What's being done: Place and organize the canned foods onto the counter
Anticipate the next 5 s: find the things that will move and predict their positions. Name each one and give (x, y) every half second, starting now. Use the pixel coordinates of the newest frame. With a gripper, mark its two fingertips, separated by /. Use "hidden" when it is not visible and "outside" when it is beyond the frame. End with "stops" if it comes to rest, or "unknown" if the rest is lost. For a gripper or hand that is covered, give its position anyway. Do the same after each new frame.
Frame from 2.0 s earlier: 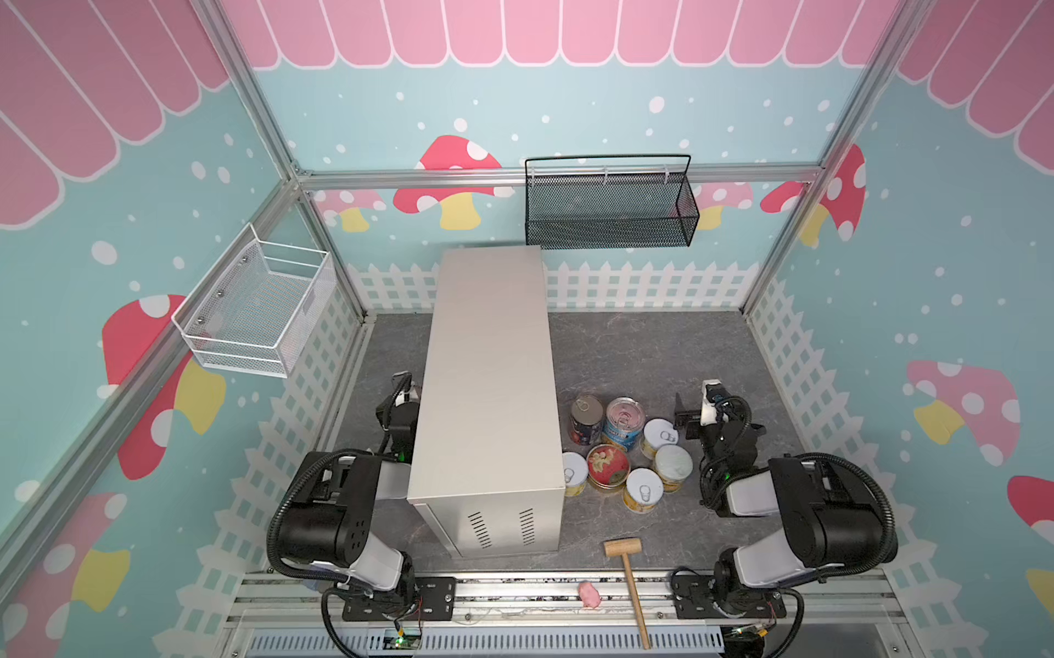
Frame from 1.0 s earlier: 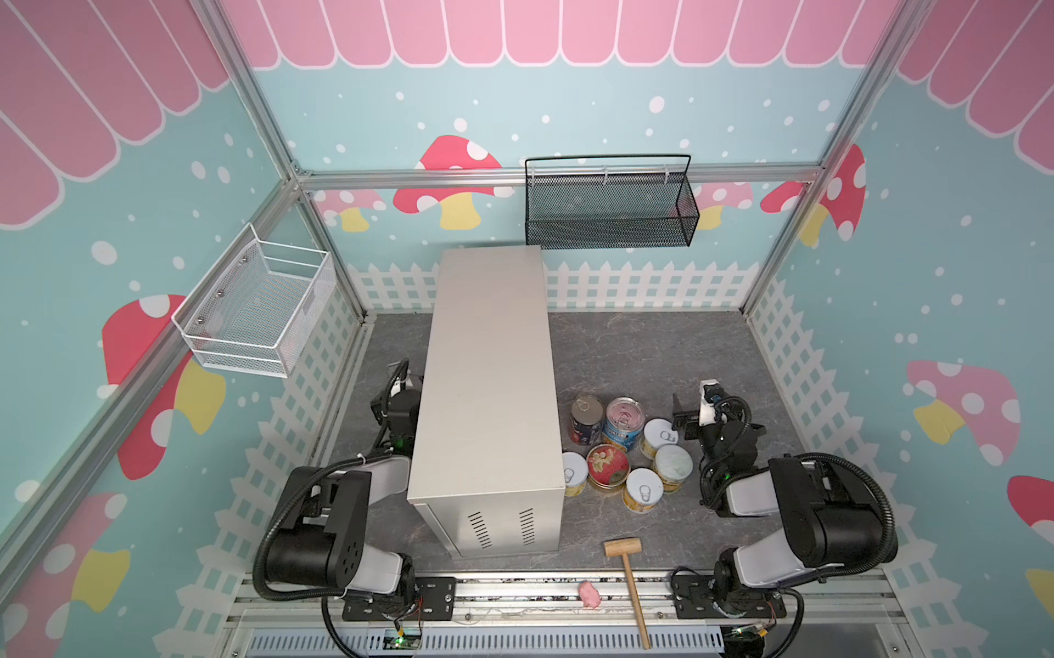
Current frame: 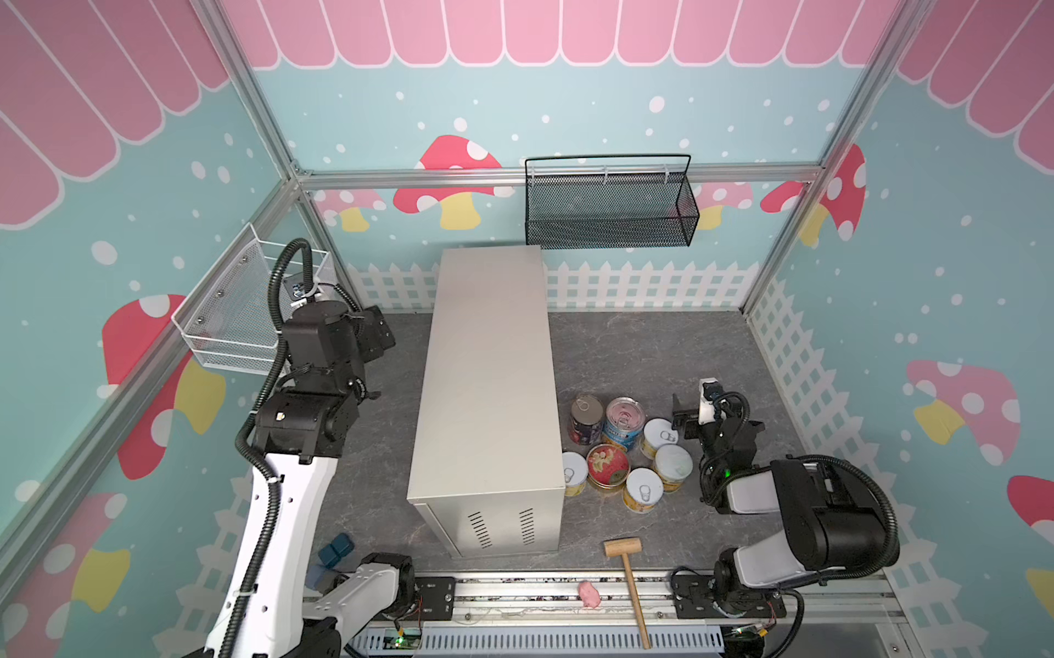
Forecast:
blue soup can: (624, 423) (624, 423) (624, 423) (624, 423) (624, 423) (624, 423) (624, 423) (624, 423) (625, 412) (616, 365) (586, 324)
robot's left gripper: (310, 333)/(368, 311) (396, 317)/(448, 319) (429, 322)/(477, 332) (448, 336)/(491, 360) (460, 351)/(500, 383) (462, 355)/(502, 386) (510, 368)/(543, 407) (538, 387)/(571, 435) (521, 384)/(556, 433) (486, 372)/(527, 419) (465, 372)/(508, 420)
robot's right gripper: (679, 395)/(720, 393) (669, 364)/(710, 363) (619, 412)/(658, 404) (616, 437)/(654, 429) (606, 431)/(644, 423) (603, 418)/(639, 411) (603, 417)/(635, 409) (603, 417)/(635, 409) (609, 417)/(642, 406) (603, 354)/(638, 336) (576, 320)/(602, 291)

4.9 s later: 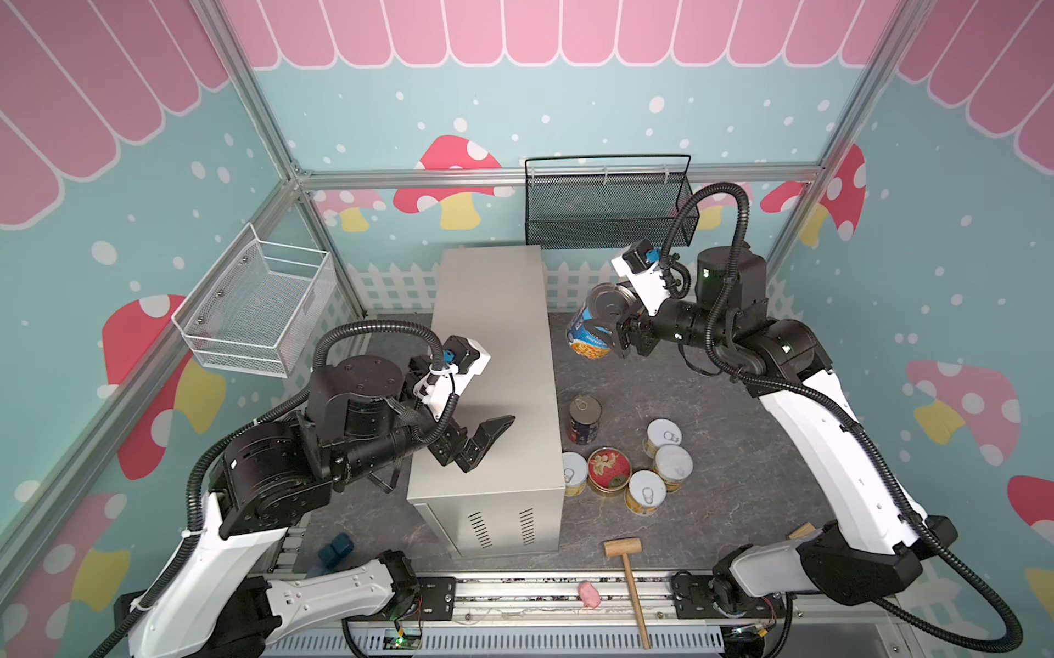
blue soup can: (598, 321) (552, 334) (505, 343) (486, 347) (487, 347) (486, 341) (479, 326) (481, 288) (473, 257) stops
robot's left gripper: (468, 370)/(511, 418) (458, 374)/(502, 424) (444, 372)/(490, 420) (432, 353)/(486, 392) (441, 339)/(497, 375) (453, 320)/(506, 343) (459, 300)/(502, 316) (461, 260)/(502, 274) (453, 231)/(492, 241) (450, 229)/(489, 239) (436, 210)/(485, 222)
robot's right gripper: (584, 321)/(614, 294) (540, 336)/(558, 300) (477, 349)/(495, 310) (466, 347)/(486, 306) (487, 311)/(519, 262) (568, 372)/(601, 321) (566, 436)/(588, 384) (584, 454)/(604, 398) (601, 459)/(626, 408) (600, 434)/(637, 402) (593, 428)/(632, 405)

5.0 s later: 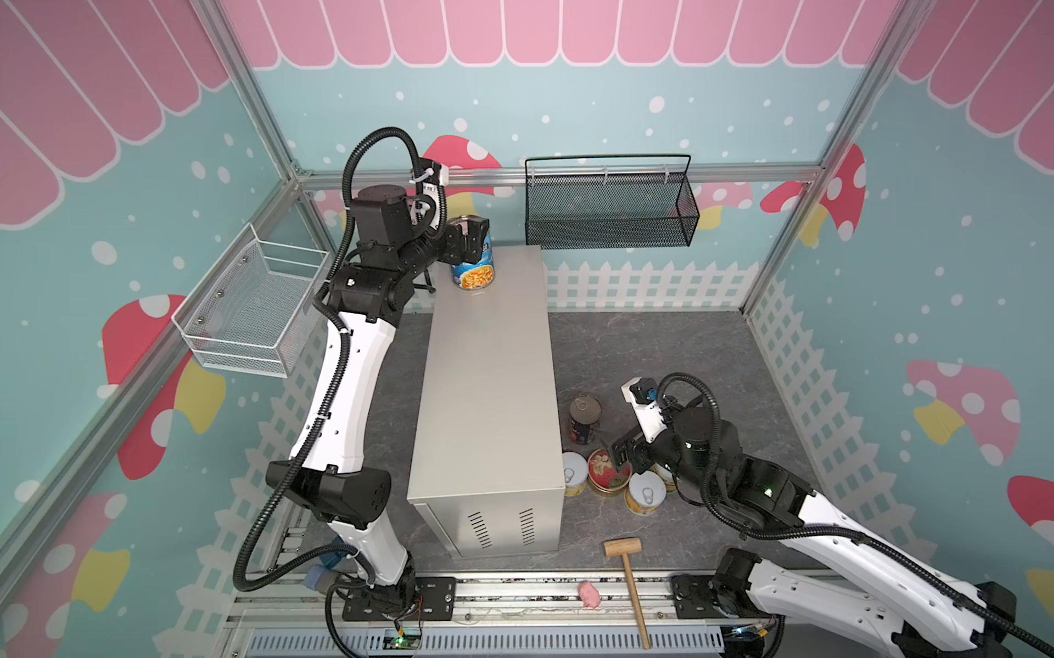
dark tomato can: (585, 419) (585, 419) (585, 419) (585, 419) (585, 419) (588, 416) (595, 368) (588, 322) (562, 321) (540, 317) (523, 312)
robot's left gripper: (436, 210)/(485, 222) (411, 259)/(465, 270) (452, 325)/(497, 351) (470, 337)/(511, 369) (477, 342)/(516, 375) (482, 340)/(520, 374) (487, 343)/(524, 377) (492, 346)/(526, 382) (489, 347)/(524, 383) stops
robot's right gripper: (592, 428)/(632, 406) (582, 428)/(620, 413) (580, 424)/(616, 412) (570, 421)/(606, 413) (567, 415)/(600, 410) (574, 414)/(600, 408) (575, 366)/(604, 355) (569, 327)/(598, 306) (542, 328)/(564, 304) (520, 322)/(540, 298) (505, 310)/(527, 283)

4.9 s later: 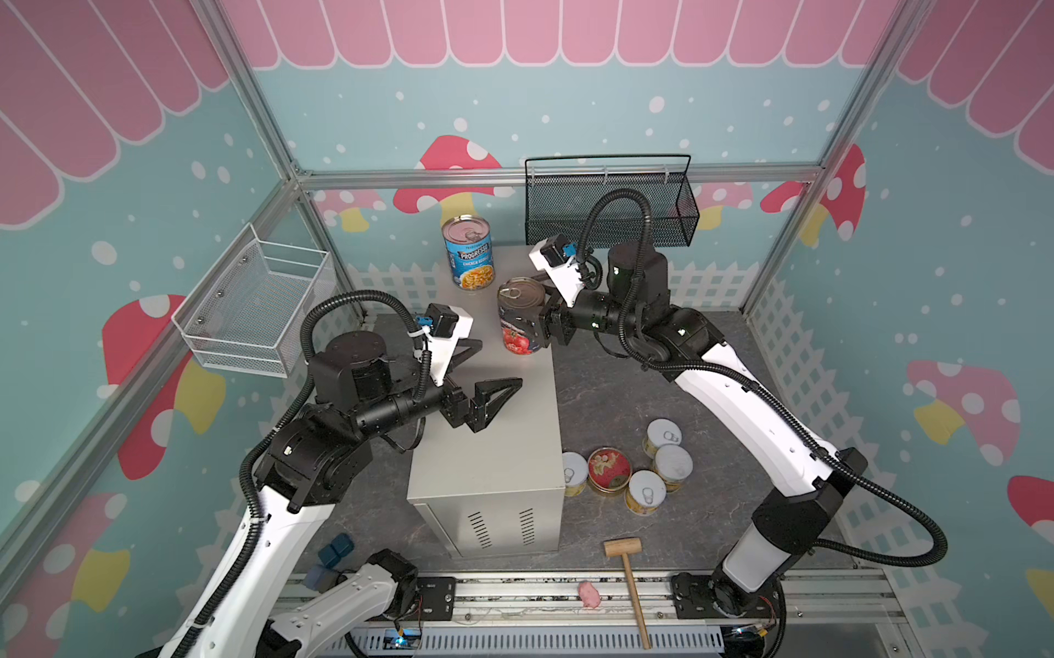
dark tomato can: (524, 314) (520, 305) (514, 278) (521, 262) (515, 257) stops
robot's left gripper: (483, 346)/(519, 382) (481, 346)/(518, 382) (461, 344)/(504, 376) (426, 339)/(479, 357) (415, 316)/(472, 332) (414, 322)/(471, 338) (413, 328)/(470, 345) stops
robot's right gripper: (506, 314)/(528, 287) (504, 301)/(526, 278) (493, 263)/(521, 246) (506, 244)/(533, 230) (499, 244)/(524, 228) (499, 245)/(523, 228) (493, 245)/(516, 228) (496, 244)/(520, 227) (502, 241)/(526, 225) stops

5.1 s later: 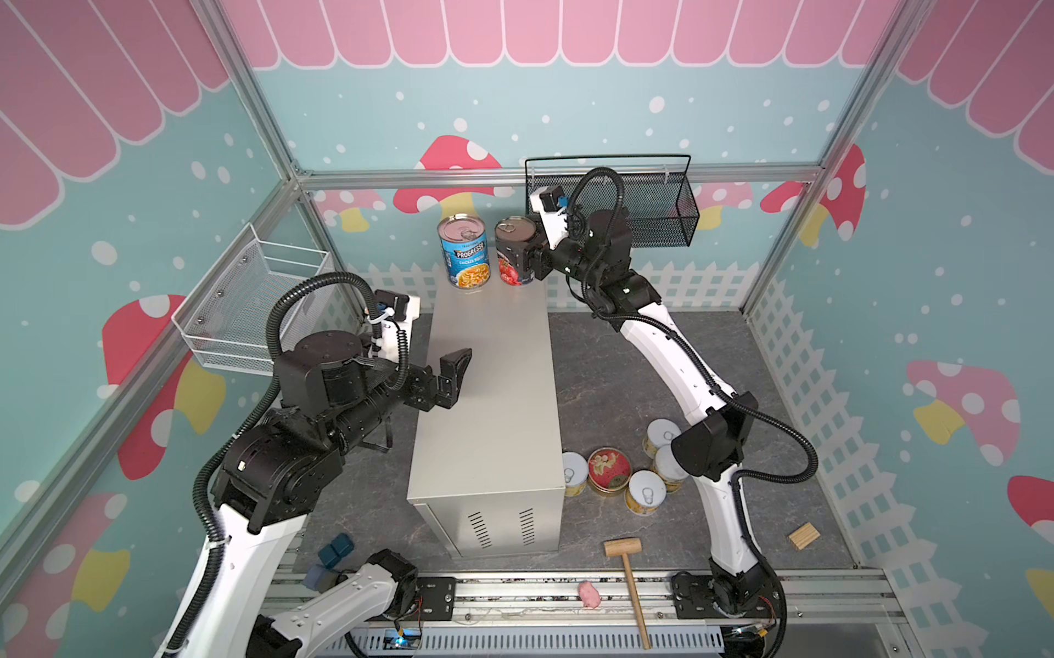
orange-green can with white plastic lid: (672, 467) (672, 467) (672, 467) (672, 467) hidden hidden hidden hidden hidden (622, 357) (632, 348)
robot's left gripper: (413, 335)/(469, 352) (414, 335)/(470, 353) (449, 347)/(496, 376) (520, 384)/(554, 430) (531, 382)/(563, 428) (534, 382)/(566, 429) (533, 380)/(566, 427) (533, 379)/(566, 425) (513, 372)/(549, 420) (499, 373)/(538, 420) (489, 376)/(529, 421)
robot's right gripper: (501, 241)/(527, 223) (506, 247)/(536, 226) (561, 312)/(594, 291) (629, 411)/(670, 416) (652, 449)/(694, 465) (652, 465)/(689, 480) (651, 463)/(682, 473) (635, 413)/(666, 414) (610, 326)/(638, 313) (615, 349)/(647, 344) (616, 324)/(646, 324)

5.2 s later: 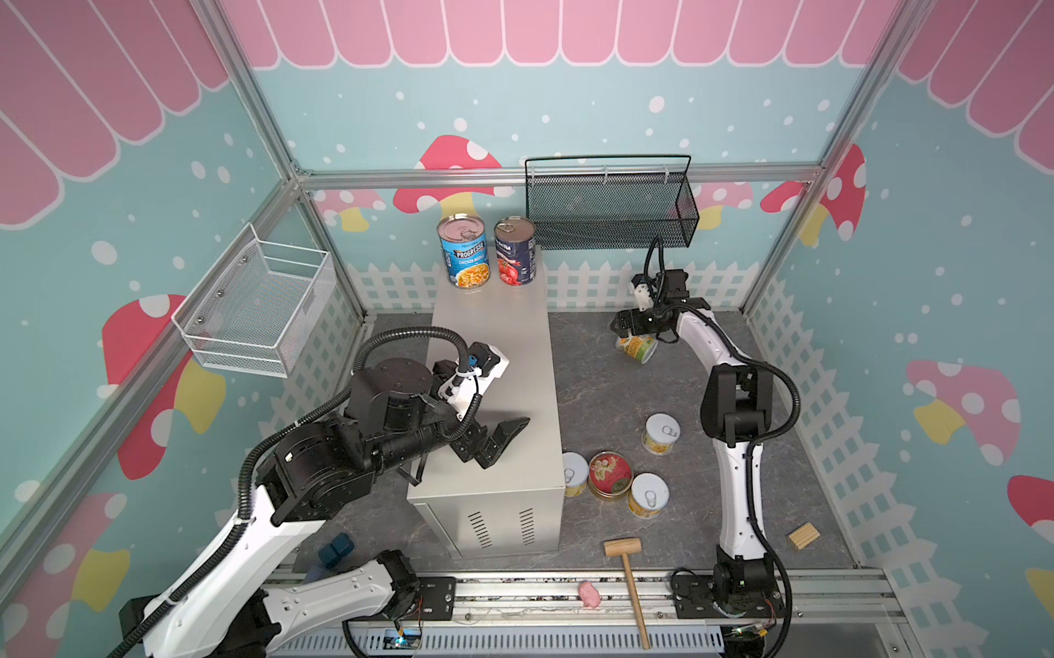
orange-green can with white plastic lid: (637, 344) (634, 347) (629, 352) (626, 355) (621, 359) (622, 365) (609, 349) (581, 362) (506, 372) (497, 365) (499, 365)
robot's left gripper: (486, 376)/(526, 420) (486, 377)/(526, 421) (480, 378)/(521, 422) (475, 381)/(516, 426) (475, 381)/(516, 426) (472, 384)/(513, 430) (469, 381)/(511, 424) (453, 370)/(497, 417) (416, 376)/(465, 421) (425, 386)/(473, 428) (458, 371)/(504, 412)
robot's right gripper: (617, 324)/(645, 323) (625, 345)/(655, 340) (615, 347)/(643, 337) (608, 358)/(633, 345) (605, 360)/(627, 348) (600, 362)/(623, 352) (591, 354)/(610, 331) (569, 381)/(567, 342) (499, 389)/(493, 353) (488, 381)/(486, 344) (514, 379)/(521, 327)

